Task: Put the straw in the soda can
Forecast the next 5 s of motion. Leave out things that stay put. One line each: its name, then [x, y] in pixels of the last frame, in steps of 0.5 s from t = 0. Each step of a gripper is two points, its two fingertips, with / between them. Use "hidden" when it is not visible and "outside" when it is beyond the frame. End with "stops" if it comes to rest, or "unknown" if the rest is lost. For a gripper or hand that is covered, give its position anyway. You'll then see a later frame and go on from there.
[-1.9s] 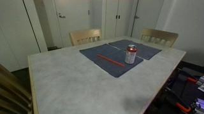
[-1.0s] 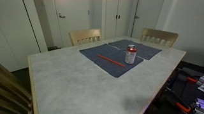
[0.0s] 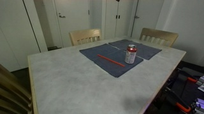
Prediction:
gripper: [115, 1]/outside [111, 15]/[110, 12] [111, 27]/[110, 28] [110, 31]/[108, 32] [107, 35]/[105, 37] [105, 43]/[102, 47] [107, 50]/[103, 54] [107, 53]/[101, 57] [107, 53]/[100, 57] [107, 54]/[100, 58] [106, 56]/[99, 60]

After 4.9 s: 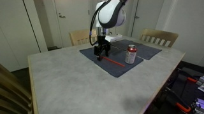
red straw: [111, 60] [111, 60] [111, 60] [111, 60] [111, 60] [111, 61] [110, 61] [111, 59] [112, 56] [113, 52] [113, 45]
gripper: [106, 56]/[99, 60] [105, 56]/[98, 60] [105, 56]/[98, 59] [104, 53]/[97, 57] [103, 54]/[97, 58] [103, 56]/[99, 58] [102, 56]/[100, 57] [101, 56]/[101, 57] [102, 56]/[101, 56] [102, 49]/[101, 49] [100, 41]/[100, 41]

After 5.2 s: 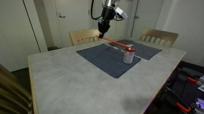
red straw: [113, 42] [118, 34] [125, 29] [135, 27] [138, 26] [136, 24] [132, 18] [131, 16] [131, 16] [129, 19] [127, 21]
gripper: [101, 38]/[101, 38] [104, 29]/[104, 29] [113, 24]/[112, 24] [123, 18]/[123, 18] [126, 17]/[126, 17] [126, 14]/[126, 14] [124, 5]/[123, 5] [124, 4]/[123, 3] [126, 2]/[126, 2] [124, 7]/[124, 6] [122, 11]/[121, 10]

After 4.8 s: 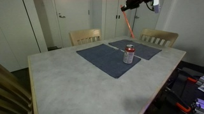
red straw: [127, 22] [126, 21] [125, 20] [125, 19] [128, 18] [131, 16] [133, 16] [133, 19] [132, 21] [132, 22] [133, 20]
gripper: [123, 10]/[122, 9] [120, 13]/[120, 12] [119, 14]/[119, 13] [121, 6]/[120, 6] outside outside [130, 2]/[129, 2] [130, 5]/[129, 4] [129, 8]/[128, 7] [128, 12]/[127, 11] [129, 10]/[128, 9]

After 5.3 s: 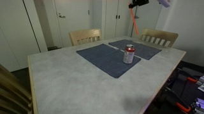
red straw: [134, 19] [132, 26] [131, 30] [131, 30] [133, 26] [135, 25] [135, 29] [135, 27] [135, 30] [134, 32] [134, 32]
gripper: [130, 7]/[130, 7] [128, 16]/[127, 15] [128, 19]/[127, 19] [127, 19]/[127, 19] [130, 15]/[129, 15] [131, 12]/[130, 12] [131, 19]/[130, 19] [133, 14]/[132, 14] [132, 17]/[131, 17] [132, 20]/[131, 19] [132, 19]/[131, 19]

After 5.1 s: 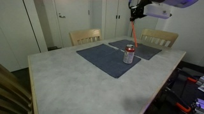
red straw: [134, 32] [135, 30] [134, 31] [132, 32] [131, 35] [131, 37] [130, 39] [131, 41] stops
gripper: [132, 19]/[131, 19] [133, 17]/[132, 17] [134, 18]/[133, 18] [132, 18]/[131, 18] [131, 21]/[130, 21] [131, 24]/[130, 24] [129, 27]/[128, 27] [129, 27]/[125, 27] [132, 26]/[122, 27] [133, 19]/[121, 19] [127, 16]/[117, 13]

